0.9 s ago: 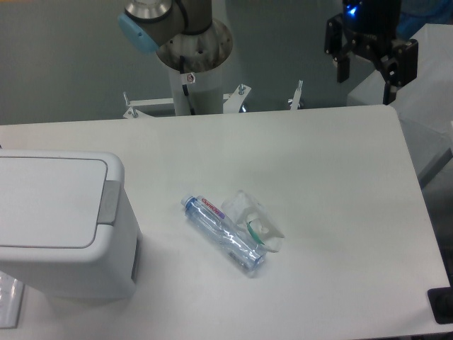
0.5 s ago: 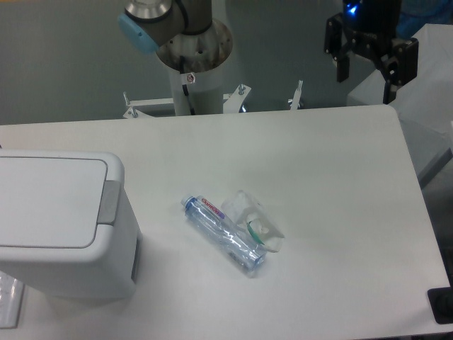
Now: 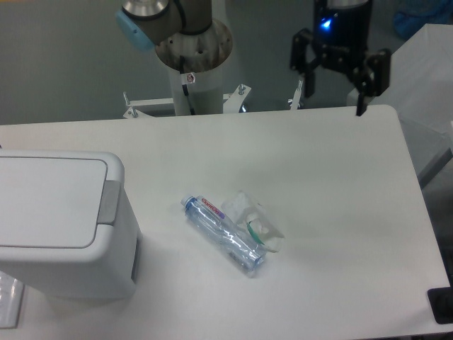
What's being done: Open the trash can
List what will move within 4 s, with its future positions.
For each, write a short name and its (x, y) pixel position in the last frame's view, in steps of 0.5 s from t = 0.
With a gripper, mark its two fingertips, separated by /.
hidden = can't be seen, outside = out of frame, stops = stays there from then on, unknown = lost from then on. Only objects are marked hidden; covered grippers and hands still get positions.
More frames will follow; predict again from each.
gripper: (363, 109)/(314, 94) (310, 145)/(256, 136) (233, 170)/(178, 169) (187, 187)/(131, 185) (175, 203)/(118, 199) (173, 206)/(116, 202) (169, 210)/(113, 207) stops

